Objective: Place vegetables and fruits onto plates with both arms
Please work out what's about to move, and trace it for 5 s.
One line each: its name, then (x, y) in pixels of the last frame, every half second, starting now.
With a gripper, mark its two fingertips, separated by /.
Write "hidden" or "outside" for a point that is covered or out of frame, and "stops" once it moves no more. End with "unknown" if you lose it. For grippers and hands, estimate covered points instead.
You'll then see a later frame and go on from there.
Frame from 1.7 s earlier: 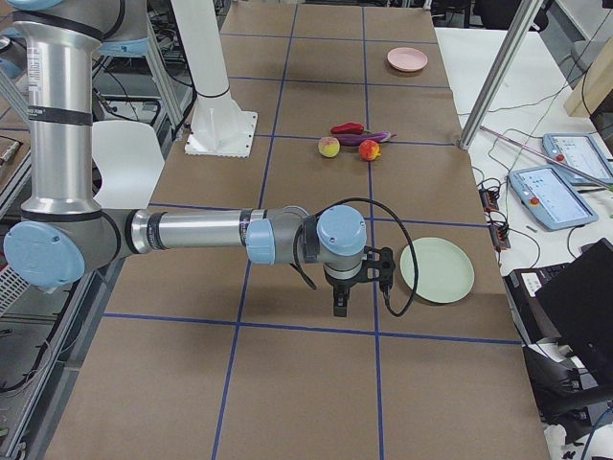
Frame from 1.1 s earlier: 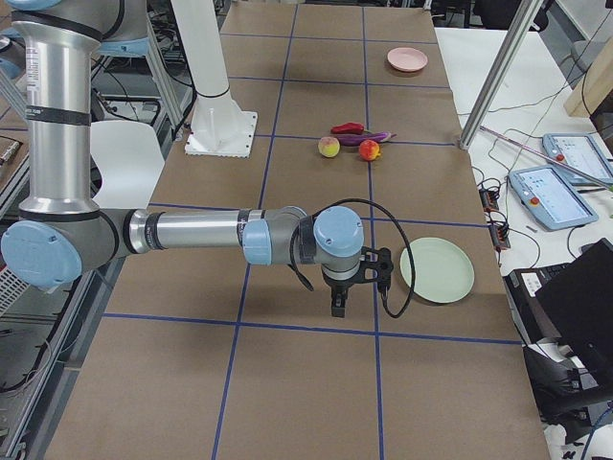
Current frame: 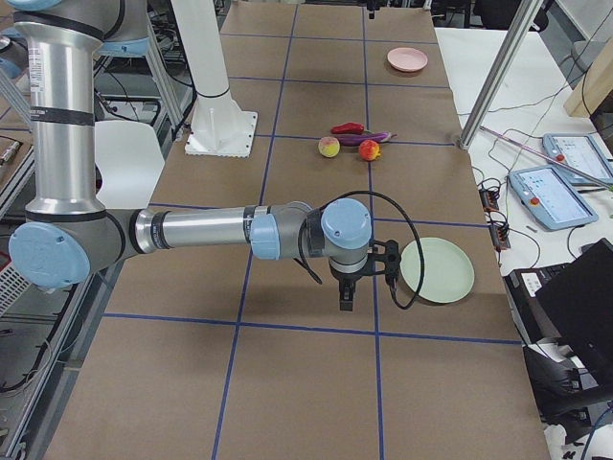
red chili pepper: (348, 128) (348, 128) (348, 128) (348, 128) (348, 128) (348, 128) (349, 126) (363, 106) (377, 86) (393, 61) (405, 44)
robot's left gripper: (377, 11)/(371, 19) (376, 49)/(373, 57) (372, 91)/(374, 102) (369, 112)/(371, 123) (362, 119)/(362, 131) (357, 124)/(358, 134) (354, 128)/(354, 136) (362, 122)/(362, 126) (383, 89)/(383, 93) (400, 61)/(402, 65) (412, 43)/(414, 48)
robot's right gripper: (349, 267)/(347, 302) (358, 257)/(358, 291) (360, 253)/(361, 287) (363, 243)/(365, 276) (367, 236)/(369, 269) (370, 232)/(371, 265) (372, 230)/(372, 263) (376, 216)/(378, 248) (383, 168)/(384, 197) (378, 136)/(377, 159) (359, 123)/(357, 144)

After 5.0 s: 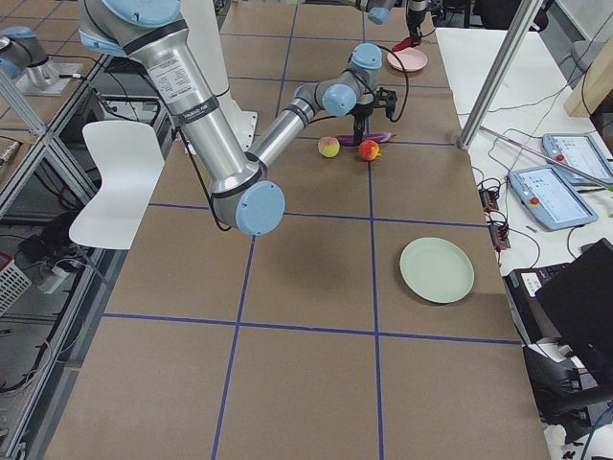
yellow-pink peach: (329, 147) (329, 147) (329, 147) (329, 147) (329, 147) (336, 143) (344, 139) (359, 147) (384, 175) (409, 203) (426, 226)
robot's left gripper: (412, 44)/(413, 48) (416, 41)/(418, 46) (415, 43)/(417, 48) (415, 44)/(416, 49) (414, 37)/(418, 51) (415, 36)/(418, 51) (417, 36)/(421, 51) (420, 47)/(423, 61) (401, 69)/(405, 81) (367, 92)/(369, 105) (348, 108)/(349, 120)
robot's right gripper: (360, 124)/(358, 144) (348, 120)/(346, 138) (344, 124)/(342, 141) (339, 129)/(337, 145) (332, 133)/(330, 148) (328, 138)/(326, 152) (334, 136)/(332, 149) (360, 131)/(357, 145) (383, 152)/(383, 168) (403, 185)/(408, 201) (429, 222)/(436, 240)

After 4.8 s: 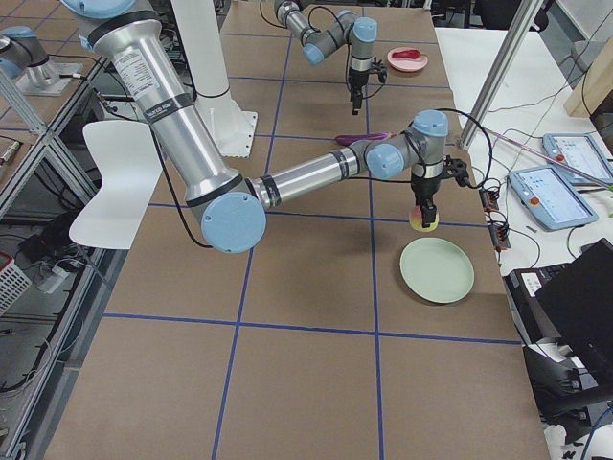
purple eggplant: (362, 139) (362, 139) (362, 139) (362, 139) (362, 139) (362, 139) (363, 137) (376, 121) (389, 104) (413, 73) (429, 50)
yellow-pink peach: (423, 218) (430, 235) (436, 252) (442, 268) (440, 266) (437, 263) (435, 261) (441, 264) stops
robot's left gripper: (353, 102)/(355, 115) (342, 115)/(343, 128) (340, 120)/(341, 133) (341, 122)/(343, 136) (348, 128)/(349, 141) (349, 133)/(350, 144) (350, 136)/(351, 146) (354, 135)/(355, 141) (375, 109)/(377, 114) (404, 74)/(407, 79) (420, 48)/(422, 53)
robot's right gripper: (419, 208)/(426, 226) (439, 233)/(448, 251) (439, 249)/(448, 267) (437, 253)/(447, 272) (439, 249)/(450, 269) (443, 238)/(453, 260) (442, 224)/(452, 247) (441, 210)/(450, 233) (428, 177)/(433, 200) (404, 149)/(404, 169) (387, 135)/(385, 153)

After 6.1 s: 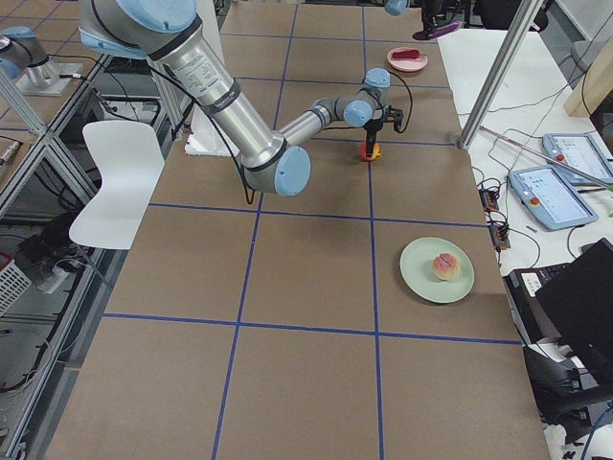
purple eggplant: (436, 33) (435, 33) (433, 35) (427, 46) (422, 50) (418, 55) (417, 59) stops
red pomegranate: (369, 150) (370, 150) (374, 148) (392, 136) (407, 134) (420, 135) (434, 161) (444, 200) (447, 231) (432, 239) (427, 243)
robot's left gripper: (425, 35)/(428, 40) (424, 36)/(426, 41) (422, 39)/(424, 44) (414, 48)/(416, 54) (410, 51)/(410, 57) (409, 51)/(410, 59) (413, 41)/(412, 56) (411, 36)/(411, 50) stops
robot's right gripper: (371, 140)/(369, 156) (368, 142)/(367, 158) (373, 140)/(372, 152) (391, 128)/(389, 142) (406, 126)/(404, 141) (417, 127)/(416, 142) (438, 151)/(440, 166) (450, 196)/(458, 211) (441, 224)/(448, 239) (426, 230)/(434, 244) (417, 234)/(426, 250)

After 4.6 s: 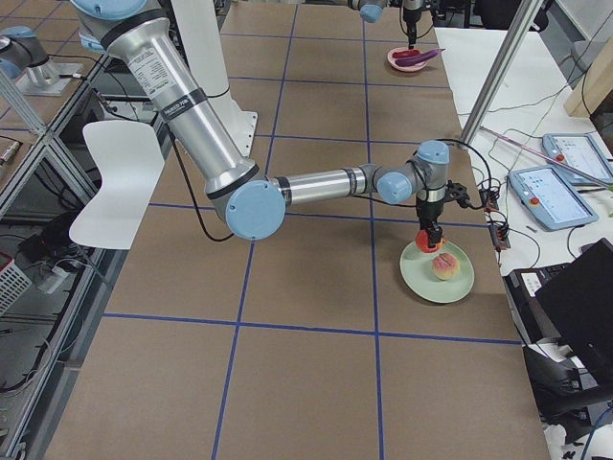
robot's left gripper: (409, 35)/(411, 49) (410, 36)/(411, 49) (409, 36)/(410, 50) (404, 33)/(404, 46) (380, 20)/(375, 31) (366, 9)/(362, 19) outside/(359, 7) outside outside stops
robot's right gripper: (424, 232)/(431, 246) (417, 233)/(426, 250) (423, 228)/(434, 248) (430, 226)/(443, 251) (403, 240)/(411, 271) (376, 251)/(381, 283) (368, 260)/(372, 293) (360, 262)/(362, 295) (353, 268)/(353, 301) (348, 280)/(345, 315) (338, 290)/(334, 325)

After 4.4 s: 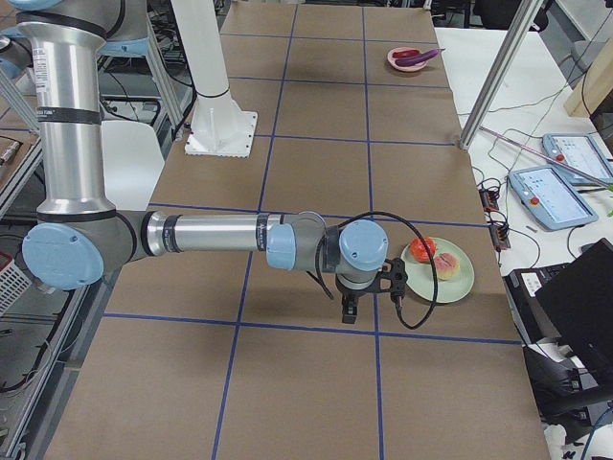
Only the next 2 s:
robot's right gripper: (349, 278)/(347, 313) (339, 289)/(335, 324) stops

